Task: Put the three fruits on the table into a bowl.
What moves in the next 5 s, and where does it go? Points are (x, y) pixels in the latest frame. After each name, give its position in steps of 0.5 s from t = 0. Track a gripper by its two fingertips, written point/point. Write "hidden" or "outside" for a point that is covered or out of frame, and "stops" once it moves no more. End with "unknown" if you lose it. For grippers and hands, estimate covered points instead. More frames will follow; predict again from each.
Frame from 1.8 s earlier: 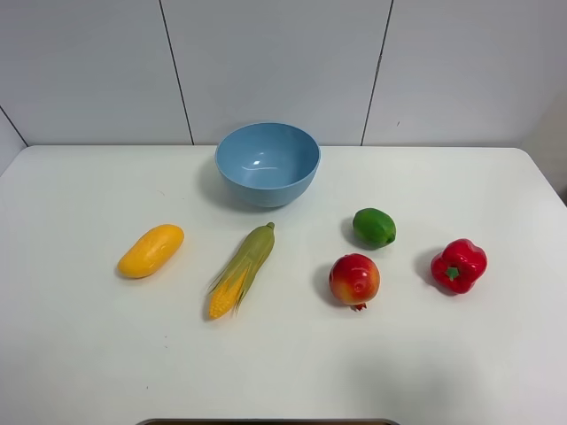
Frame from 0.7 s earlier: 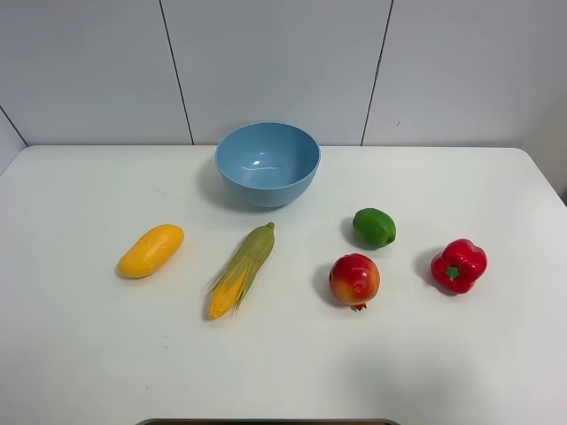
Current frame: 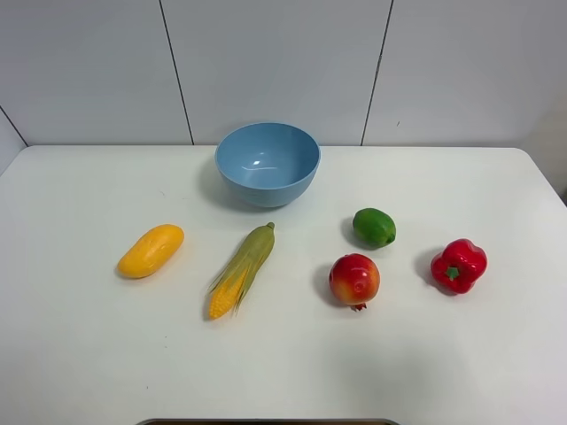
black robot gripper: outside outside (463, 177)/(556, 162) (388, 196)/(470, 173) (371, 230)/(445, 206) (352, 255)/(420, 234) (335, 275)/(398, 256) (327, 290)/(388, 270) (326, 295)/(384, 276) (328, 296)/(383, 279) (330, 297)/(381, 281)

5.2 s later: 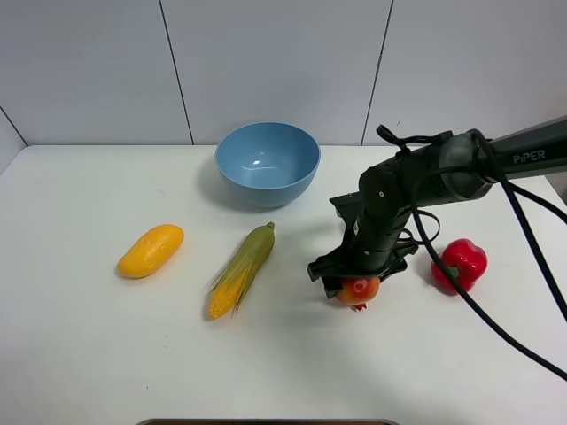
red pomegranate: (355, 280) (355, 281) (355, 281) (358, 256) (367, 211) (362, 134) (339, 72) (301, 96) (274, 122) (273, 154) (270, 170)
black robot gripper: (330, 297)/(380, 282) (330, 298)/(379, 283) (330, 299)/(380, 283) (330, 271)/(385, 256) (338, 223)/(396, 207) (335, 152)/(391, 133) (313, 90)/(367, 72) (276, 111)/(324, 96) (251, 135)/(294, 123) (251, 166)/(292, 156) (250, 183)/(289, 171)

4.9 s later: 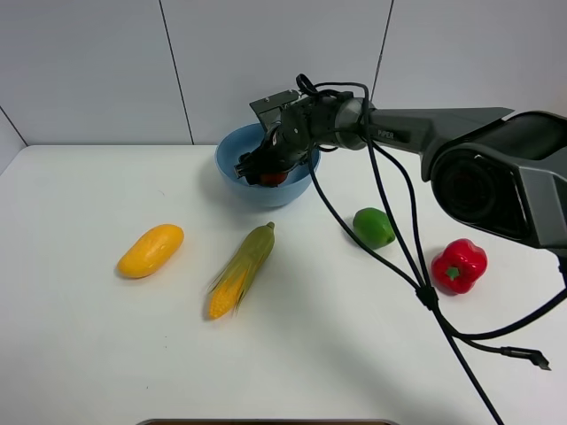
black robot gripper: (251, 183)/(290, 171) (245, 184)/(284, 173) (239, 185)/(291, 170) (240, 145)/(298, 126) (264, 104)/(329, 79) (319, 76)/(392, 43) (368, 100)/(438, 65) (384, 157)/(443, 121) (377, 204)/(426, 167) (364, 227)/(408, 194) (357, 244)/(397, 212)

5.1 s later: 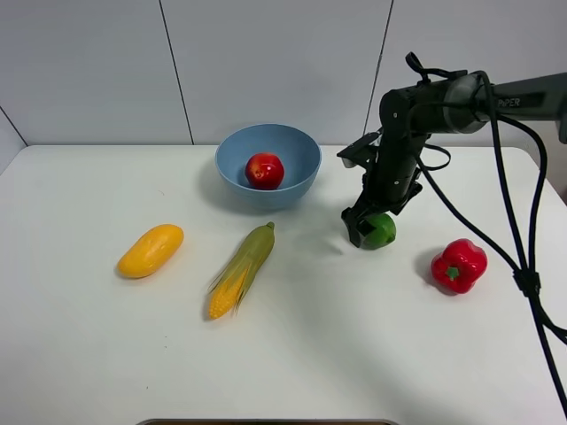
green lime: (374, 228) (374, 228) (374, 228) (374, 229) (373, 230) (373, 230) (382, 203) (390, 148) (359, 97) (313, 82) (285, 110)
black robot gripper: (356, 246)/(396, 214) (354, 255)/(393, 222) (353, 260)/(392, 227) (355, 258)/(390, 228) (360, 254)/(386, 230) (360, 254)/(386, 230) (366, 228)/(396, 203) (370, 176)/(404, 147) (339, 126)/(376, 95) (296, 110)/(332, 82) (269, 134)/(301, 111)

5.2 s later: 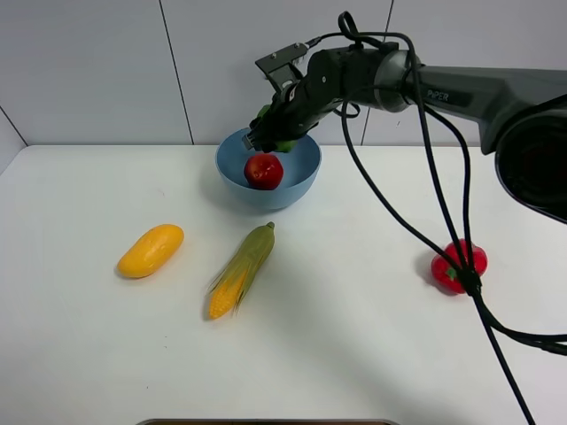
red pomegranate: (263, 171) (263, 171) (263, 172) (258, 170) (251, 167) (248, 169) stops
green lime: (276, 129) (274, 138) (271, 147) (276, 160) (284, 175) stops
black robot gripper: (261, 151)/(291, 129) (259, 160)/(287, 138) (256, 168)/(284, 147) (251, 170)/(287, 144) (247, 169)/(291, 139) (251, 136)/(302, 103) (272, 75)/(333, 42) outside outside outside outside

